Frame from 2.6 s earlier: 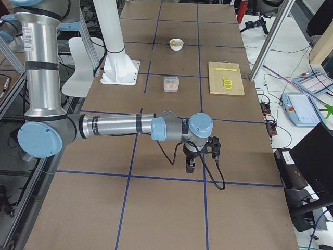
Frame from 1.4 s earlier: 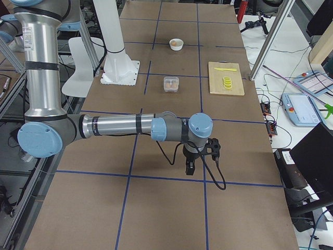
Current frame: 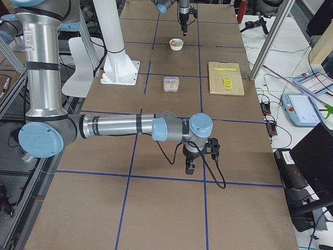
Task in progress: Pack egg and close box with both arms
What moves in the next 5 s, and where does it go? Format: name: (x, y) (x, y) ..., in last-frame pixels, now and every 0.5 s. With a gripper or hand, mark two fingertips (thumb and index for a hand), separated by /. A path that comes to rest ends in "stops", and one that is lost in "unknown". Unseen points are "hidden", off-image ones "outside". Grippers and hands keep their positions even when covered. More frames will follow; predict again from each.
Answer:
robot's left gripper: (180, 33)/(182, 38) (176, 37)/(178, 43) (175, 39)/(177, 45) (173, 41)/(175, 46) (172, 41)/(174, 47) (172, 42)/(173, 48) (171, 43)/(172, 48) (171, 44)/(172, 49) (171, 45)/(172, 49) (172, 43)/(173, 47) (177, 38)/(178, 42)

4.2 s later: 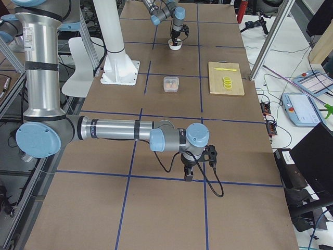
brown egg: (175, 44) (178, 38) (179, 45) (179, 55) (174, 68) (171, 74) (170, 77) (168, 79) stops
robot's left gripper: (171, 45)/(172, 49) (174, 40)/(175, 44) (180, 41)/(181, 45) (179, 54)/(178, 57) (173, 71)/(172, 74) (171, 77)/(170, 80) (170, 78)/(169, 81) (170, 77)/(168, 81) (170, 76)/(168, 81) (176, 67)/(174, 72) (184, 53)/(181, 57)
robot's right gripper: (186, 160)/(186, 177) (185, 160)/(186, 177) (185, 160)/(186, 177) (185, 160)/(186, 177) (186, 159)/(186, 177) (185, 159)/(186, 177) (185, 159)/(186, 177) (185, 160)/(185, 177) (185, 160)/(186, 177) (185, 151)/(187, 168) (183, 134)/(185, 149)

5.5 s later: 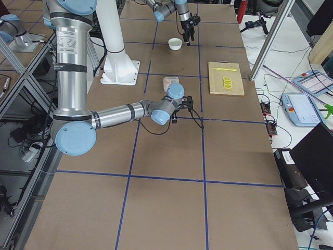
robot's left gripper: (191, 43)/(187, 48) (196, 37)/(192, 42) (198, 33)/(194, 38) (198, 24)/(193, 29) (197, 7)/(192, 12) outside/(187, 3) (188, 0)/(184, 5) outside/(183, 3) outside/(183, 3) outside/(181, 4) outside/(181, 2)
robot's right gripper: (174, 112)/(175, 125) (165, 90)/(165, 102) (164, 72)/(163, 83) (167, 67)/(165, 78) (173, 77)/(169, 89) (175, 95)/(172, 108) (176, 126)/(176, 142) (174, 149)/(176, 166) (169, 156)/(173, 174) (171, 156)/(176, 173) (171, 155)/(177, 173)

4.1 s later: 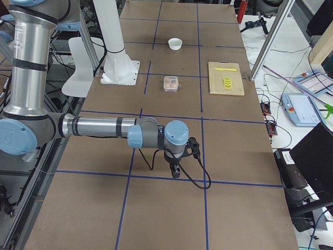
human hand on the left: outside outside outside outside outside (21, 205)/(24, 213) (34, 179)/(35, 188) (45, 158)/(44, 167) outside (73, 98)/(72, 107) (71, 97)/(71, 104)
robot's right gripper: (169, 156)/(173, 174) (171, 156)/(176, 173) (171, 155)/(177, 172) (171, 154)/(177, 171) (170, 154)/(176, 172) (171, 152)/(176, 170) (172, 151)/(176, 169) (173, 151)/(176, 169) (172, 151)/(175, 169) (172, 150)/(176, 168) (173, 148)/(178, 166)

